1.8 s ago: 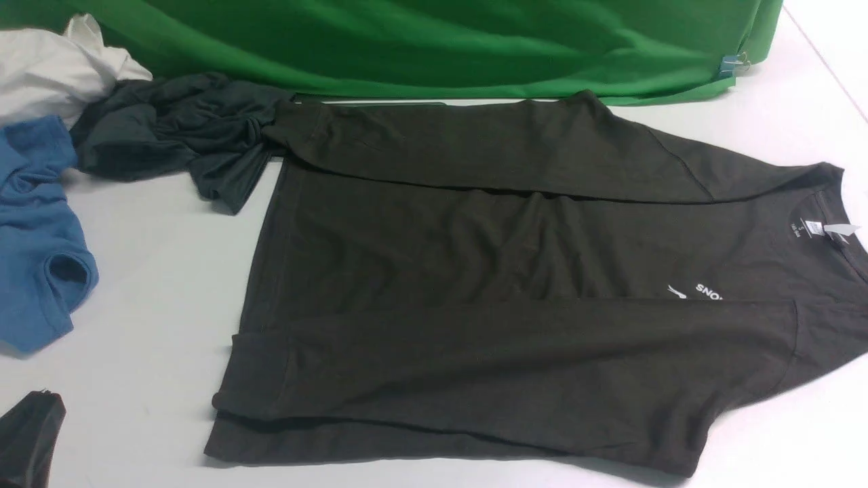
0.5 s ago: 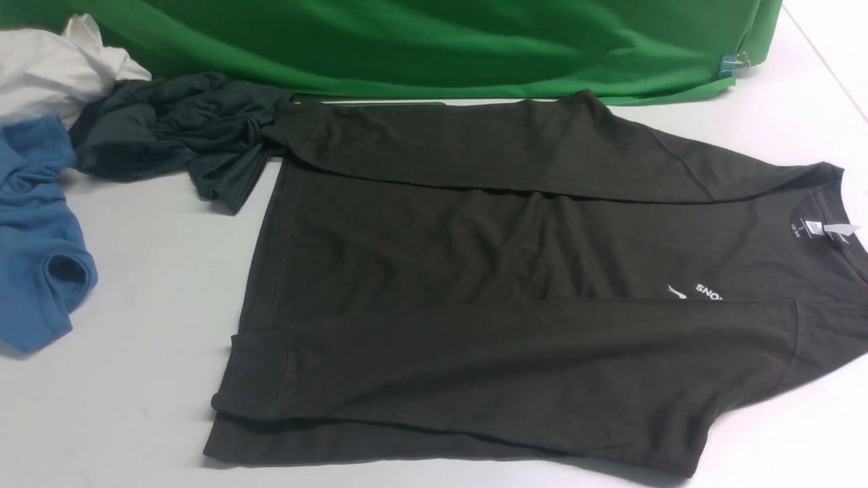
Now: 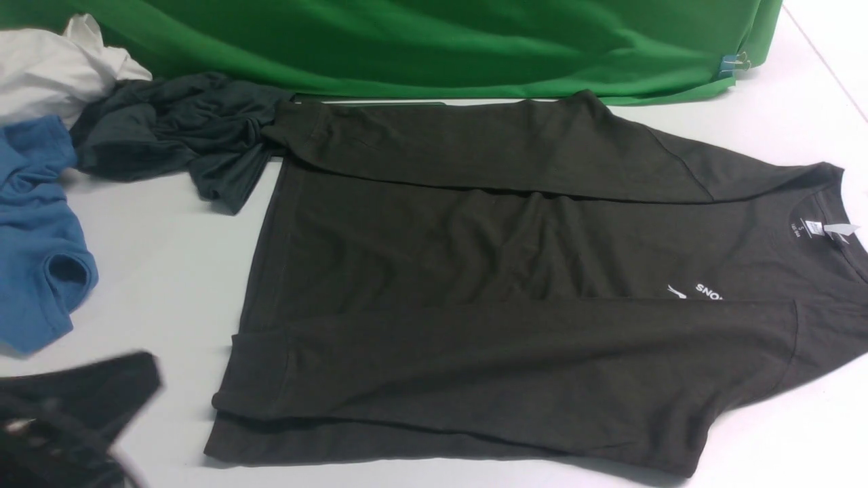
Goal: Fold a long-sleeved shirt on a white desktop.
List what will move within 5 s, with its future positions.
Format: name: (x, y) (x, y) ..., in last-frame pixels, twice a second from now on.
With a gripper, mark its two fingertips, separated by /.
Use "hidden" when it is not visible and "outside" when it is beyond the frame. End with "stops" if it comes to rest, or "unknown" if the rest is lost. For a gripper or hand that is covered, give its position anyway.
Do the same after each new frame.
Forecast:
robot's left gripper: (137, 371)/(140, 372) (268, 320)/(270, 321) (305, 324)/(306, 326) (282, 319)/(284, 321) (280, 307)/(300, 331) (292, 317)/(304, 337) (299, 331)/(301, 334) (294, 300)/(296, 303) (311, 230)/(313, 233) (295, 207)/(297, 210) (300, 202)/(302, 205)
robot's right gripper: outside outside outside (845, 373)/(867, 352) (791, 412)/(809, 376) (791, 408)/(809, 374) stops

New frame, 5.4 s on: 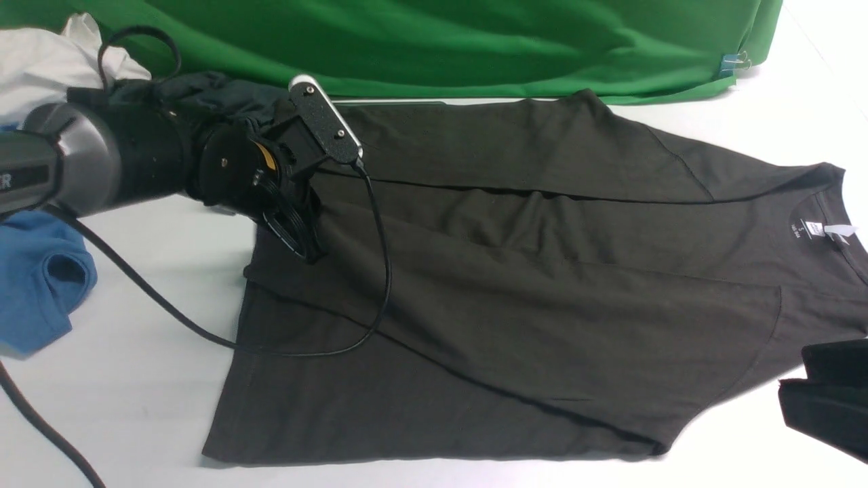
robot's left gripper: (303, 203)/(309, 213) (278, 176)/(309, 204) (281, 142)/(283, 145) (274, 117)/(300, 139) (287, 111)/(284, 145) (289, 125)/(284, 157) (289, 135)/(288, 143) (292, 138)/(291, 142) (273, 108)/(273, 112) (251, 173)/(251, 178) (241, 241)/(241, 249)
robot's right gripper: (789, 402)/(809, 371) (796, 388)/(817, 359) outside outside outside outside outside outside outside outside outside

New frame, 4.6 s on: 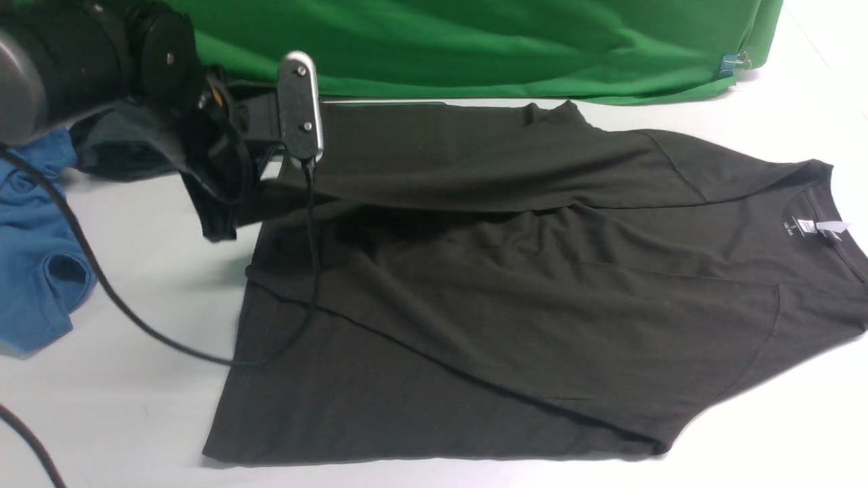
robot's left gripper: (248, 185)/(248, 189) (240, 249)/(240, 266) (250, 178)/(268, 203) (266, 294)/(267, 295) (178, 206)/(180, 207) (175, 203)/(177, 204) (176, 208)/(179, 209) (176, 208)/(179, 210) (176, 210)/(178, 211) (222, 361)/(224, 363) (218, 461)/(220, 462)
robot's right gripper: outside outside (697, 240)/(722, 218) (577, 206)/(594, 170) (554, 233)/(560, 199) (546, 225)/(554, 193) (549, 214)/(550, 209) (568, 203)/(568, 202) (587, 219)/(587, 217) (613, 214)/(625, 189) (727, 264)/(738, 253)

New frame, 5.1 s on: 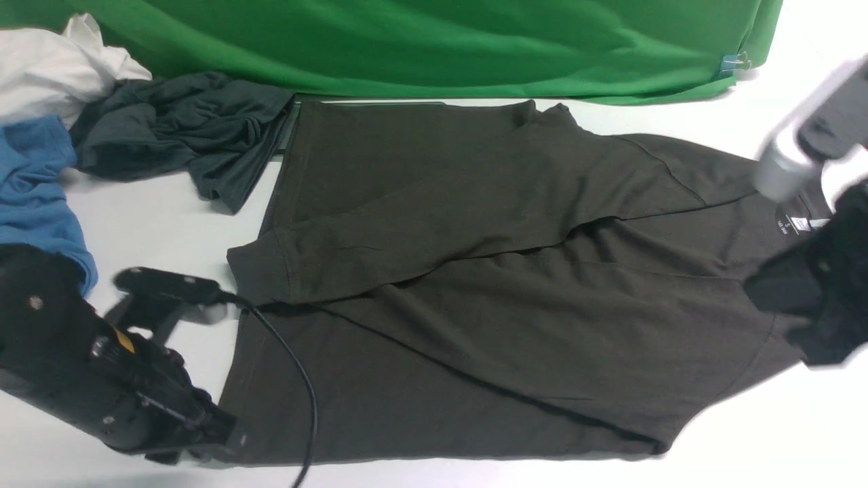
dark long-sleeved shirt: (522, 279) (522, 279) (523, 280) (523, 283) (521, 292) (520, 294) (522, 295) (528, 295) (517, 265) (509, 246) (509, 216)
robot's left gripper: (205, 449)/(210, 450) (185, 414)/(238, 428) (199, 448)/(247, 455) (228, 482)/(233, 482) (201, 439)/(205, 440) (193, 425)/(197, 426) (192, 423)/(197, 424) (185, 403)/(190, 404) (199, 319)/(204, 319) (201, 211)/(205, 211) (197, 137)/(201, 137)
robot's right gripper: (755, 290)/(766, 278) (762, 318)/(776, 303) (759, 317)/(775, 300) (759, 321)/(778, 304) (704, 448)/(712, 394) (707, 469)/(703, 405) (678, 427)/(673, 399) (726, 425)/(726, 420) (683, 267)/(684, 263) (634, 190)/(636, 187) (611, 130)/(612, 127)

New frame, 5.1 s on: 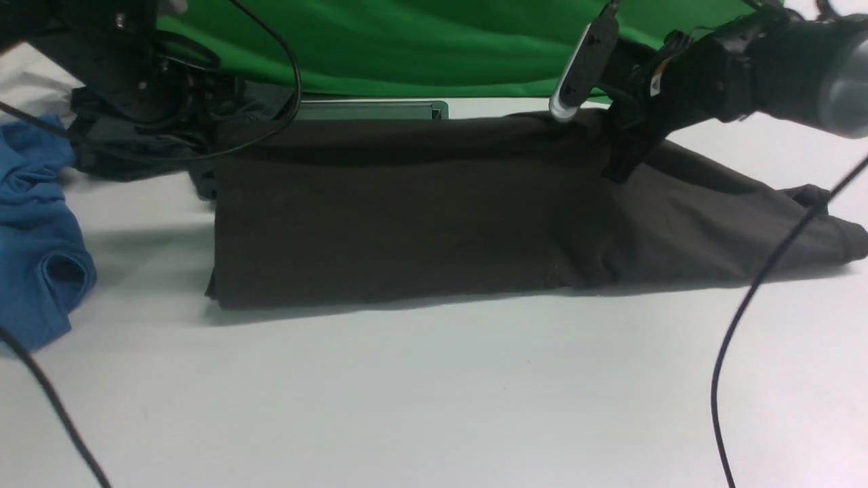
robot's left gripper: (200, 136)/(204, 135) (224, 121)/(228, 121) (211, 83)/(237, 85) (351, 136)/(352, 136) (380, 142)/(382, 143) (373, 127)/(374, 127) (374, 159)/(375, 159) (338, 49)/(340, 50) (201, 142)/(204, 143) (179, 159)/(181, 160) (184, 159)/(186, 160)
robot's right gripper: (609, 128)/(611, 124) (592, 147)/(599, 135) (603, 93)/(625, 76) (565, 157)/(566, 156) (548, 125)/(548, 124) (646, 81)/(649, 80) (775, 131)/(779, 130) (858, 146)/outside (812, 136)/(835, 135) (788, 177)/(815, 177) (783, 208)/(824, 217)

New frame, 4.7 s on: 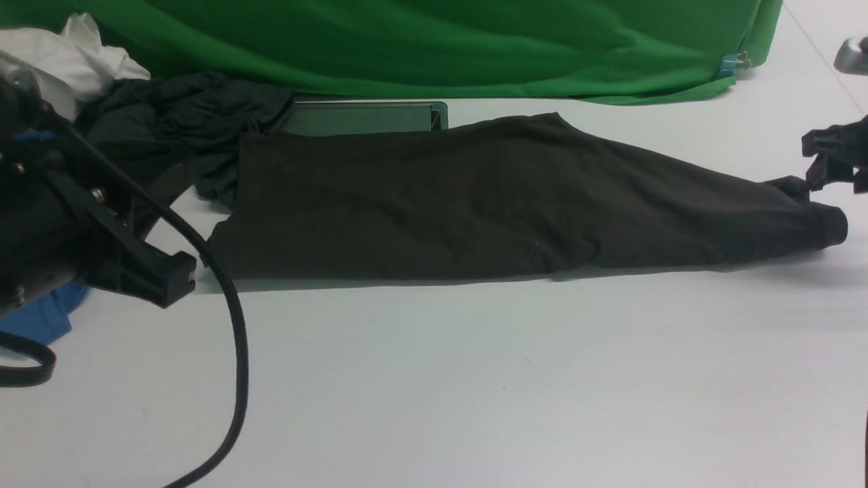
dark long-sleeved shirt: (507, 205) (506, 205) (507, 204) (507, 203) (507, 203) (506, 203) (505, 203) (513, 205) (584, 217) (604, 217) (550, 194)
robot's left gripper: (178, 158)/(181, 159) (183, 156)/(186, 158) (183, 156)/(186, 157) (182, 155)/(185, 156) (182, 154)/(184, 155) (182, 153)/(184, 155) (181, 153)/(184, 154) (182, 153)/(184, 155) (180, 153)/(183, 154) (166, 142)/(168, 144) (163, 141)/(166, 142)
robot's right gripper: (805, 182)/(844, 186) (784, 199)/(818, 207) (795, 192)/(797, 192) (812, 167)/(814, 167) (780, 185)/(824, 188) (786, 180)/(850, 185) (757, 211)/(817, 215) (756, 213)/(777, 213) outside outside outside

